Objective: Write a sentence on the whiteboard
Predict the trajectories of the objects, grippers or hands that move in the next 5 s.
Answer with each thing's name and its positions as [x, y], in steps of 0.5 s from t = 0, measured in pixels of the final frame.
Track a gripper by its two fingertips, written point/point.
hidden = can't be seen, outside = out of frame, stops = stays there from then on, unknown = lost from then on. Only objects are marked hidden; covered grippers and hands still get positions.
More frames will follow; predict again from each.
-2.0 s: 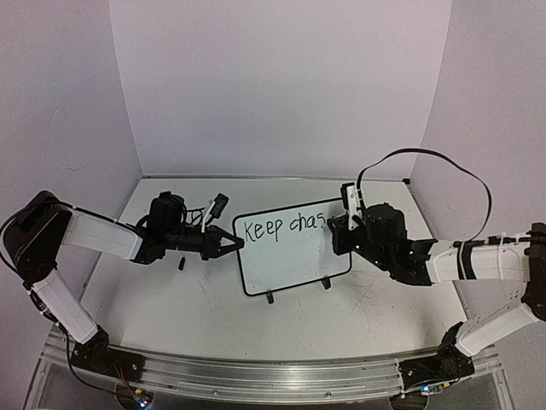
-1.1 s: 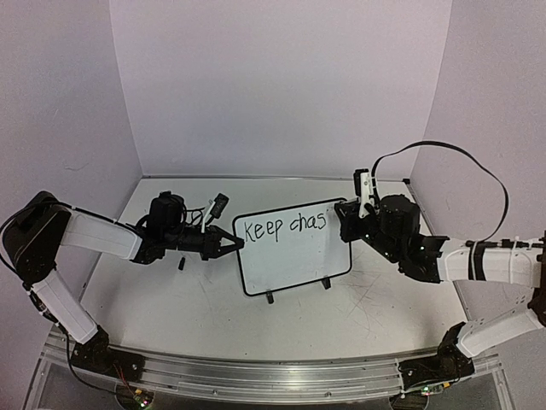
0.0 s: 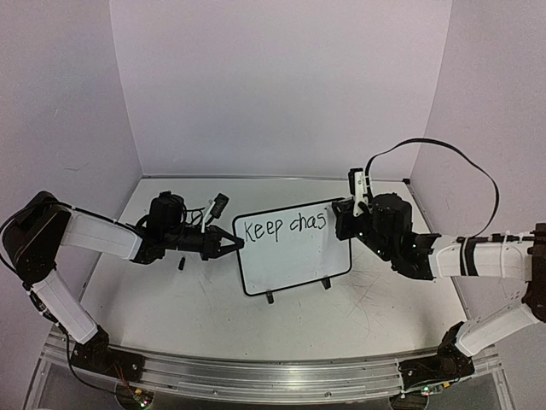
marker pen: [336, 205] [339, 203] [337, 208] [337, 211] [337, 215] [338, 218] [340, 210] [339, 209] [339, 211] [339, 214] [339, 216]
right gripper: [332, 203]/[332, 208] [334, 201]/[334, 205] [333, 207]/[333, 211] [332, 210]/[332, 214] [332, 213]/[332, 217] [333, 216]/[333, 220] [336, 208]/[336, 213] [335, 207]/[335, 212] [334, 209]/[334, 213] [334, 213]/[334, 217] [334, 214]/[334, 219]

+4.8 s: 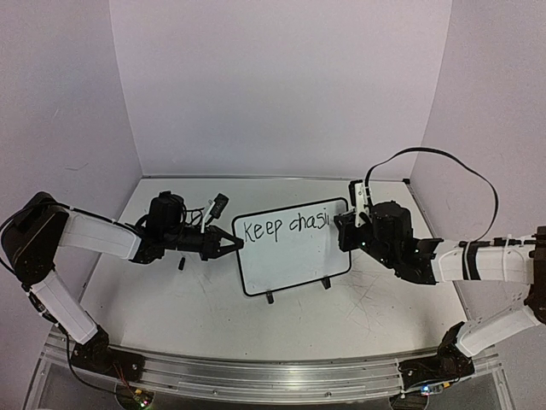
marker pen: [339, 219] [339, 213] [339, 210] [341, 211] [343, 216] [344, 217] [346, 212] [347, 207] [345, 207] [345, 213] [349, 213]
right gripper: [334, 217]/[334, 221] [334, 211]/[334, 216] [335, 208]/[335, 213] [337, 208]/[337, 213] [338, 214]/[338, 218] [340, 214]/[340, 219] [341, 210]/[341, 214] [343, 205]/[343, 210] [341, 206]/[341, 210] [340, 211]/[340, 215] [345, 210]/[345, 215]

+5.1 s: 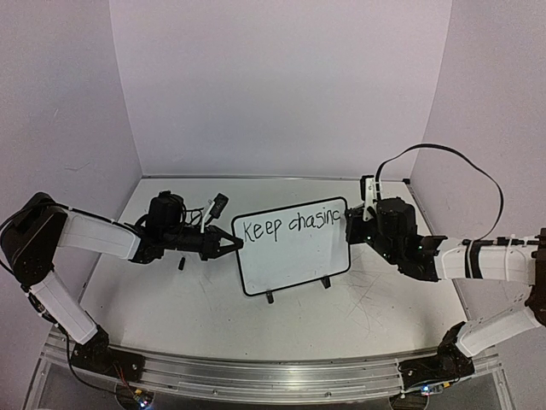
marker pen: [350, 213] [350, 214] [350, 215] [350, 216] [349, 219] [346, 219] [346, 209] [322, 223] [290, 239] [269, 245] [261, 249]
right gripper: [346, 210]/[346, 214] [346, 211]/[346, 216] [346, 213]/[346, 217] [346, 214]/[346, 219] [345, 218]/[345, 222] [341, 217]/[341, 221] [341, 207]/[341, 212] [317, 222]/[317, 226] [285, 237]/[285, 241] [264, 244]/[264, 248] [256, 247]/[256, 251]

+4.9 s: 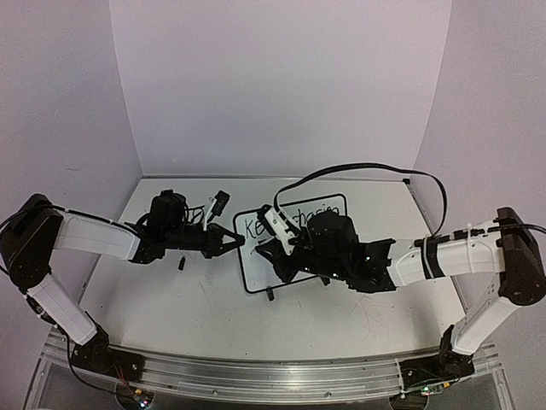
marker pen: [260, 249] [265, 249] [266, 248] [264, 248] [262, 249] [260, 251] [260, 254] [262, 257] [263, 252] [264, 247] [266, 239]
right gripper: [255, 247]/[255, 251] [261, 247]/[261, 251] [262, 246]/[262, 250] [260, 246]/[260, 251] [258, 247]/[258, 251] [256, 249]/[256, 253] [256, 252]/[256, 256] [258, 254]/[258, 259] [259, 250]/[259, 254] [260, 244]/[259, 248] [263, 235]/[262, 240]

